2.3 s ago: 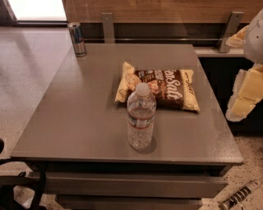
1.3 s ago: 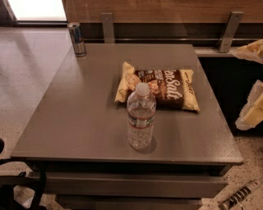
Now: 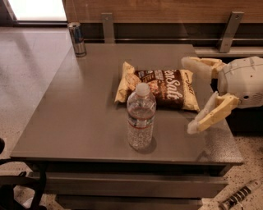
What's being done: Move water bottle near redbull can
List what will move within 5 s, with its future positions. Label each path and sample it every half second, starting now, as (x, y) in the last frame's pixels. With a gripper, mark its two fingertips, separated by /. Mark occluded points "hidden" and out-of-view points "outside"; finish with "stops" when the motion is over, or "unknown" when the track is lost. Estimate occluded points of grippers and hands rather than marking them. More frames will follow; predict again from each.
clear plastic water bottle: (141, 118) (141, 118) (141, 118) (141, 118) (141, 119) (140, 119) (141, 115) (151, 92) (157, 66) (150, 45) (140, 31)
robot gripper: (183, 62)/(190, 130) (164, 70)/(167, 132) (146, 78)/(144, 133) (131, 86)/(127, 131) (126, 93)/(123, 121) (125, 95)/(123, 119) (125, 91)/(123, 114) (137, 70)/(133, 88) (145, 46)/(140, 59) (138, 27)/(133, 37) (129, 14)/(123, 22)

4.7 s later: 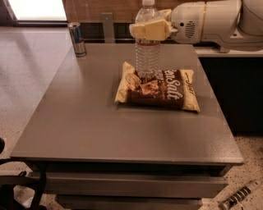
clear plastic water bottle: (148, 38) (136, 29) (127, 21) (122, 20) (118, 18) (109, 26) (102, 34) (95, 38) (92, 40) (91, 41) (90, 42)
robot gripper: (136, 21)/(131, 29) (125, 13)/(120, 20) (115, 7)/(110, 14) (111, 7)/(105, 13) (106, 7)/(101, 11) (97, 12)/(92, 18) (90, 19)/(85, 26) (84, 23)/(79, 30) (81, 25)/(76, 31) (80, 26)/(76, 33) (80, 27)/(75, 34)

